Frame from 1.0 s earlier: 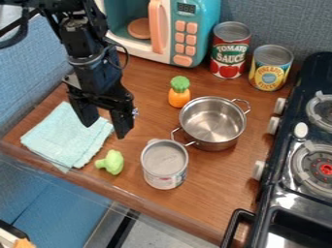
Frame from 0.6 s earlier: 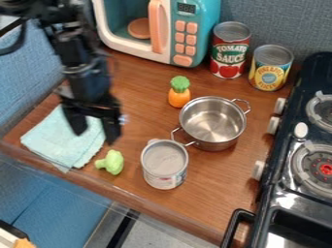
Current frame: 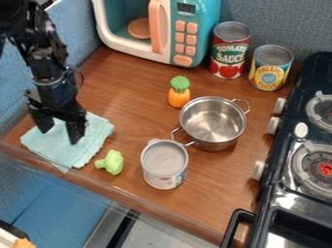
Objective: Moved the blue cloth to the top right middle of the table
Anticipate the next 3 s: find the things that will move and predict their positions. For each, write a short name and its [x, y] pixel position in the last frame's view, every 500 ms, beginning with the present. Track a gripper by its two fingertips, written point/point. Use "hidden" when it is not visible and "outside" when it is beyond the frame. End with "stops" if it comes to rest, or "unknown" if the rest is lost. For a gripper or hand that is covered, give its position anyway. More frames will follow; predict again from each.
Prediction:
light blue cloth: [67, 136] [72, 131] [96, 107] [114, 95] [127, 91] stops
black robot gripper: [46, 132]/[74, 143] [55, 130]/[82, 141] [81, 106]/[106, 116] [96, 87]/[122, 96] [106, 70]/[133, 79] [101, 59]/[129, 68] [100, 58]/[129, 68]

